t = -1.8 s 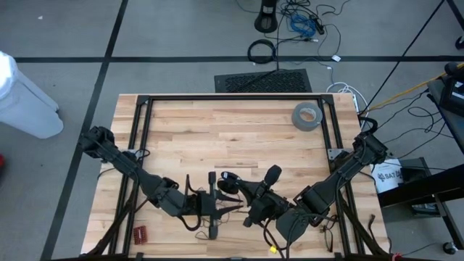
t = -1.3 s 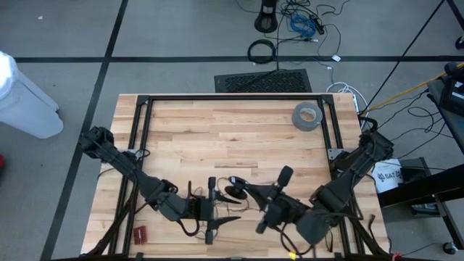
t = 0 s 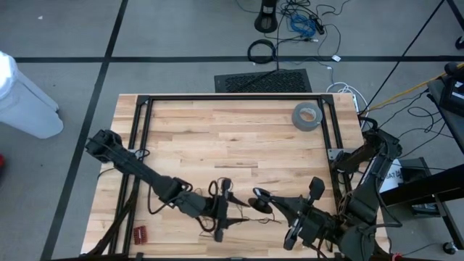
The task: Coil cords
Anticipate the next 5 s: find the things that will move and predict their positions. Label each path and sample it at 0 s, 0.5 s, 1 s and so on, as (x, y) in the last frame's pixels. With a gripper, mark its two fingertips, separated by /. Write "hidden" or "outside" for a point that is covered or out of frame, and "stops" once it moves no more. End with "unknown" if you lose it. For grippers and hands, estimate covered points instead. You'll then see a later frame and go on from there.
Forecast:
black device with oval base: (260, 202) (260, 202) (260, 202) (260, 202) (261, 203) (264, 208) (269, 212) (272, 207) (271, 201) stops
thin black cord: (233, 210) (233, 211) (233, 211) (232, 210) (228, 210) (224, 211) (228, 213) stops
robot's left gripper: (250, 206)/(249, 219) (250, 210)/(248, 222) (251, 209)/(249, 218) (251, 209)/(251, 210) (247, 207)/(247, 207) (240, 194)/(240, 194) (237, 191)/(237, 192) (247, 213)/(244, 221) (254, 211)/(250, 224) (257, 202)/(254, 216) (257, 215)/(253, 230)
robot's right gripper: (271, 198)/(271, 198) (271, 198)/(271, 198) (271, 198)/(271, 198) (271, 198)/(271, 198) (271, 198)/(271, 198) (276, 205)/(276, 205) (281, 209)/(281, 209) (283, 204)/(283, 204) (283, 197)/(283, 197) stops

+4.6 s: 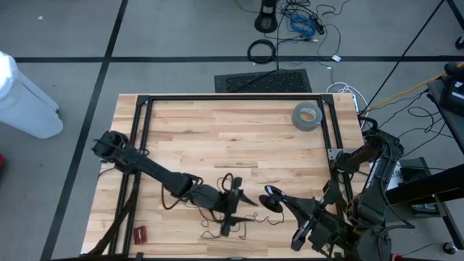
robot's left gripper: (258, 207)/(254, 221) (258, 212)/(255, 227) (261, 211)/(257, 225) (262, 214)/(258, 229) (263, 217)/(259, 231) (268, 218)/(264, 232) (264, 216)/(260, 229) (262, 219)/(259, 229) (262, 220)/(260, 225) (260, 209)/(260, 210) (249, 189)/(249, 190)

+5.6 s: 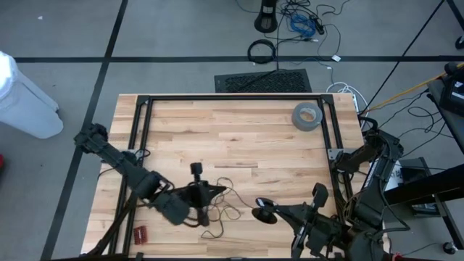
black device with oval base: (265, 212) (252, 217) (246, 214) (242, 202) (235, 194) (232, 176) (237, 183) (243, 190) (248, 196) (250, 198) (252, 199)
robot's left gripper: (225, 187)/(225, 187) (215, 192)/(215, 192) (204, 189)/(204, 190) (204, 193)/(204, 193) (211, 191)/(211, 191) (224, 185)/(224, 185) (241, 196)/(241, 196) (249, 193)/(249, 193) (248, 191)/(248, 191) (245, 193)/(245, 195) (243, 192)/(244, 203)
robot's right gripper: (275, 208)/(275, 208) (259, 212)/(259, 212) (251, 208)/(251, 208) (247, 197)/(247, 197) (240, 190)/(240, 190) (238, 174)/(238, 174) (238, 171)/(238, 171) (248, 178)/(248, 178) (255, 191)/(255, 191) (259, 195)/(259, 195) (259, 194)/(259, 194)

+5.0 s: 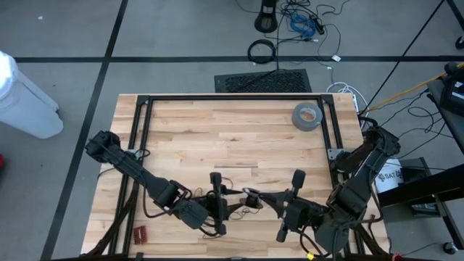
black device with oval base: (252, 199) (252, 200) (255, 203) (259, 207) (260, 209) (260, 209) (260, 209) (260, 209) (260, 212) (257, 211) (251, 209)
thin black cord: (225, 207) (225, 207) (225, 208) (225, 208) (225, 209) (225, 209) (223, 208) (220, 206) (218, 205) (216, 204) (214, 203)
robot's left gripper: (243, 192)/(244, 203) (241, 207)/(240, 219) (245, 202)/(244, 214) (249, 205)/(248, 216) (249, 210)/(247, 221) (250, 208)/(248, 217) (250, 208)/(250, 208) (238, 200)/(238, 200) (223, 196)/(223, 196) (212, 191)/(212, 192) (205, 187)/(205, 187)
robot's right gripper: (259, 194)/(259, 194) (260, 195)/(260, 195) (262, 197)/(262, 197) (268, 203)/(268, 203) (269, 203)/(269, 203) (269, 203)/(269, 203) (269, 203)/(269, 203) (269, 203)/(269, 203) (268, 204)/(268, 204) (261, 205)/(261, 205) (258, 205)/(258, 205)

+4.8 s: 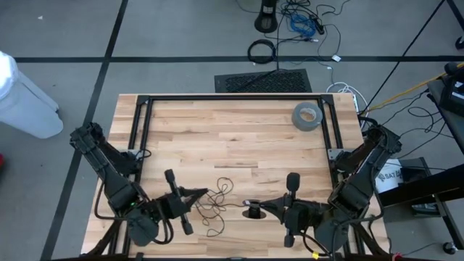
black device with oval base: (254, 210) (246, 208) (239, 201) (235, 180) (236, 170) (237, 172) (240, 182) (242, 187) (242, 187) (244, 188) (247, 199)
thin black cord: (215, 204) (213, 203) (212, 203) (213, 202) (215, 203) (220, 203) (222, 204) stops
robot's left gripper: (208, 189)/(208, 189) (205, 187)/(205, 187) (205, 187)/(205, 187) (206, 188)/(206, 188) (215, 194)/(215, 194) (236, 200)/(236, 200) (247, 194)/(247, 194) (249, 192)/(249, 193) (253, 202)/(253, 202) (237, 213)/(237, 213) (232, 189)/(232, 189)
robot's right gripper: (260, 204)/(260, 204) (251, 202)/(251, 202) (243, 196)/(243, 196) (238, 176)/(238, 176) (242, 166)/(242, 166) (242, 168)/(242, 168) (249, 178)/(249, 178) (252, 189)/(252, 189) (248, 181)/(248, 181) (252, 184)/(252, 184) (262, 198)/(262, 198)

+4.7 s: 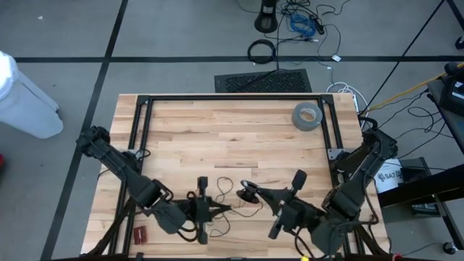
black device with oval base: (248, 194) (247, 203) (246, 213) (236, 198) (227, 183) (220, 177) (224, 181) (230, 190) (234, 192) (234, 190) (234, 187)
thin black cord: (224, 207) (220, 206) (216, 205) (215, 205) (215, 205) (216, 205) (219, 205) stops
robot's left gripper: (231, 206)/(231, 206) (228, 179)/(228, 179) (214, 184)/(214, 184) (212, 187)/(212, 187) (213, 187)/(213, 187) (220, 191)/(220, 191) (232, 200)/(232, 201) (244, 196)/(244, 196) (245, 195)/(245, 195) (247, 198)/(247, 198) (249, 199)/(249, 199)
robot's right gripper: (257, 188)/(257, 188) (262, 208)/(262, 208) (252, 207)/(252, 207) (242, 196)/(242, 196) (232, 177)/(232, 177) (225, 171)/(225, 171) (230, 176)/(230, 176) (240, 189)/(240, 189) (241, 190)/(241, 190) (243, 187)/(243, 187) (243, 181)/(243, 181)

